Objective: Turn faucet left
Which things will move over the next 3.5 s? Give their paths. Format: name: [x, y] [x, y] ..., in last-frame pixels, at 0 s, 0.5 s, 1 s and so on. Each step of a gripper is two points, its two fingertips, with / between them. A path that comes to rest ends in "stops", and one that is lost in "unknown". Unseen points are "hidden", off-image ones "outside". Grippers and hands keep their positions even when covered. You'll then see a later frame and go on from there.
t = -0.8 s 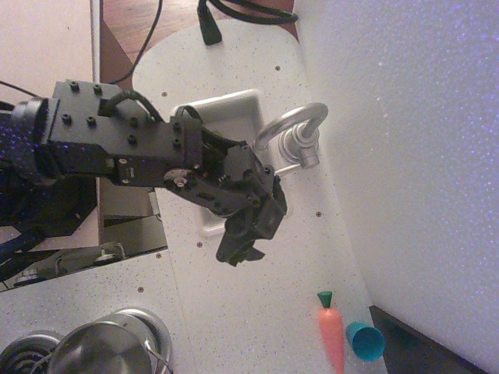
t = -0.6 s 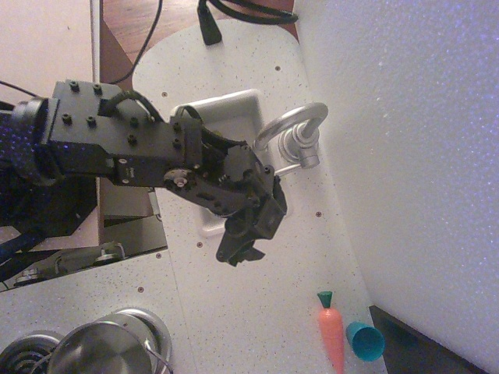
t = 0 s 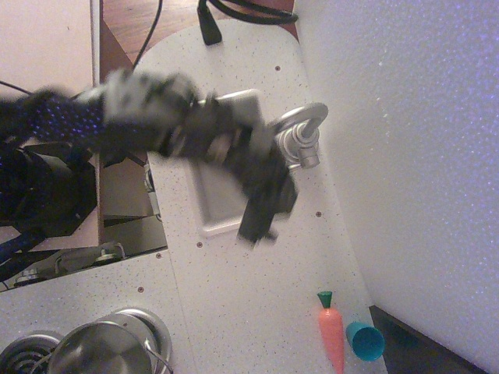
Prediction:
silver faucet: [296, 136] [297, 133] [302, 118] stops
black robot gripper: [250, 245]/[274, 238] [254, 204]/[277, 200] [256, 118]/[271, 108] [263, 133]/[278, 115] [270, 147]/[284, 122] [276, 161]/[291, 130] [277, 175]/[299, 143] [279, 189]/[308, 156]

